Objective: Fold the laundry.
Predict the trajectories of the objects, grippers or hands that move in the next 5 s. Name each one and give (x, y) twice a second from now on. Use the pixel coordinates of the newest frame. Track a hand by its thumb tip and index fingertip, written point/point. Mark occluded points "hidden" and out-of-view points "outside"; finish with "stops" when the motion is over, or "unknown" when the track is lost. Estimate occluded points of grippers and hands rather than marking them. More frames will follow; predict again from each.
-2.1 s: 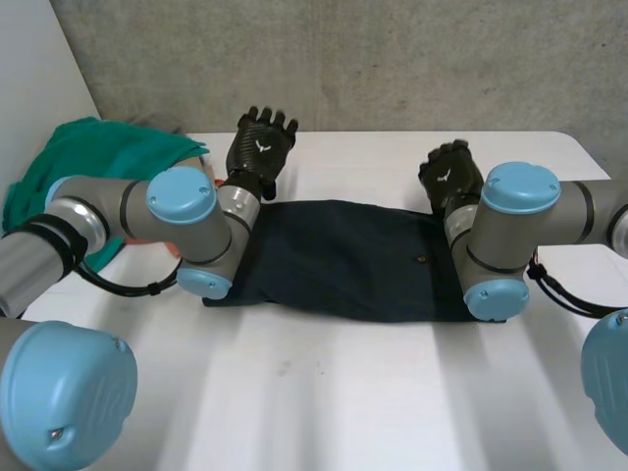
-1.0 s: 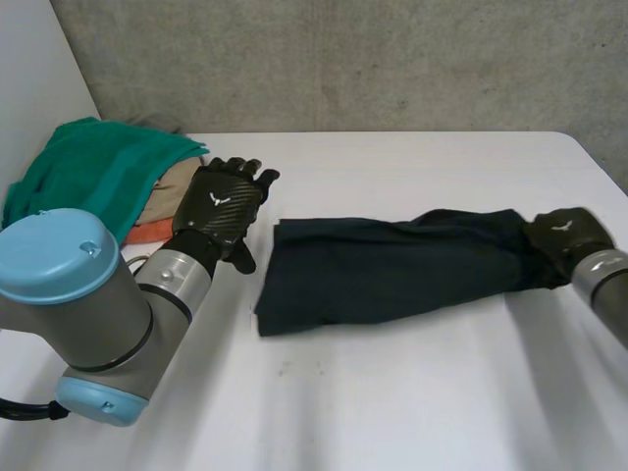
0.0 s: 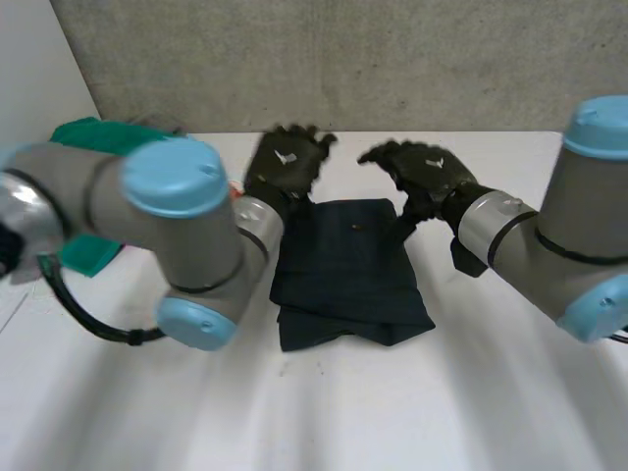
dark navy shorts: (347, 276) (349, 279) (347, 279) (339, 271) (337, 258) (469, 203) (561, 189) (565, 195) (567, 199) stops
left robot hand: (304, 232)/(333, 137) (306, 302)/(318, 228) (307, 275)/(367, 172) (307, 280)/(368, 178) (308, 281)/(366, 182) (309, 280)/(366, 181) (311, 292)/(365, 198) (223, 207)/(254, 108) (139, 150)/(153, 61) (85, 185)/(100, 147) (92, 157)/(105, 110)
right robot hand: (392, 241)/(360, 160) (402, 285)/(391, 210) (425, 332)/(410, 255) (391, 316)/(383, 249) (385, 278)/(381, 238) (528, 194)/(520, 165) (614, 204)/(616, 175) (553, 148)/(542, 79) (491, 137)/(465, 39) (440, 271)/(397, 189) (448, 285)/(407, 204)

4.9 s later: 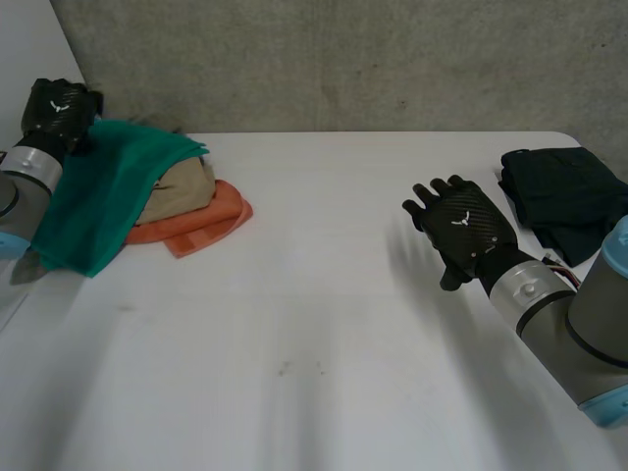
green towel: (95, 186) (95, 186) (202, 213) (272, 250) (289, 267) (291, 265) (292, 260) (309, 257) (314, 257) stops
left robot hand: (86, 149)/(100, 101) (116, 186)/(124, 145) (290, 199)/(313, 140) (266, 201)/(290, 117) (136, 269)/(168, 192) (120, 313)/(149, 269) (126, 310)/(151, 275) (139, 339)/(184, 277) (146, 334)/(184, 285) (156, 321)/(187, 283) (161, 297)/(184, 274)
right robot hand: (447, 286)/(406, 204) (451, 284)/(411, 202) (479, 255)/(447, 171) (483, 266)/(451, 182) (460, 336)/(425, 257) (461, 330)/(432, 282) (467, 306)/(442, 265) (505, 275)/(486, 246) (509, 275)/(489, 248) (509, 279)/(488, 252) (509, 284)/(489, 256)

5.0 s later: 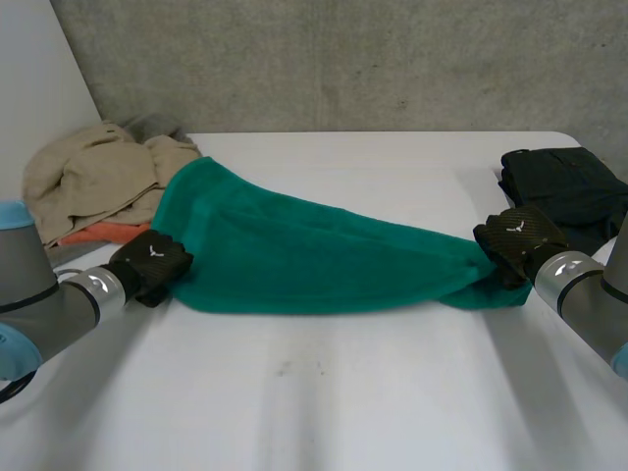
green towel: (316, 255) (373, 253) (353, 279) (346, 273) (338, 267) (340, 258) (354, 260) (357, 280) (355, 285) (356, 278) (358, 262)
left robot hand: (161, 297)/(184, 274) (149, 275)/(171, 251) (212, 275)/(232, 247) (210, 254)/(229, 225) (207, 234)/(226, 203) (205, 216)/(223, 184) (203, 227)/(221, 196) (209, 262)/(227, 235) (211, 261)/(228, 235) (203, 258)/(220, 232) (184, 252)/(202, 223)
right robot hand: (509, 284)/(489, 256) (589, 243)/(563, 214) (494, 214)/(454, 150) (482, 228)/(452, 178) (470, 243)/(449, 207) (473, 229)/(458, 206) (514, 229)/(496, 206) (528, 284)/(501, 250) (508, 307)/(479, 265) (518, 310)/(488, 270) (556, 258)/(527, 225)

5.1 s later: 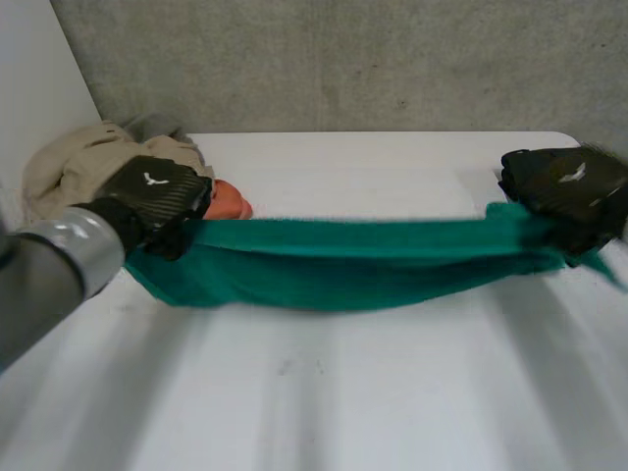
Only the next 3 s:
green towel: (358, 259) (357, 210) (361, 25) (348, 222) (357, 314) (363, 276) (363, 275)
left robot hand: (181, 251)/(198, 222) (170, 216)/(186, 189) (153, 41)/(157, 10) (167, 270)/(185, 232) (163, 363)/(184, 330) (221, 230)/(235, 196) (210, 199)/(230, 125)
right robot hand: (563, 247)/(535, 216) (558, 188)/(530, 165) (561, 10)/(549, 0) (525, 248)/(501, 216) (557, 346)/(527, 316) (504, 232)/(488, 194) (518, 173)/(500, 84)

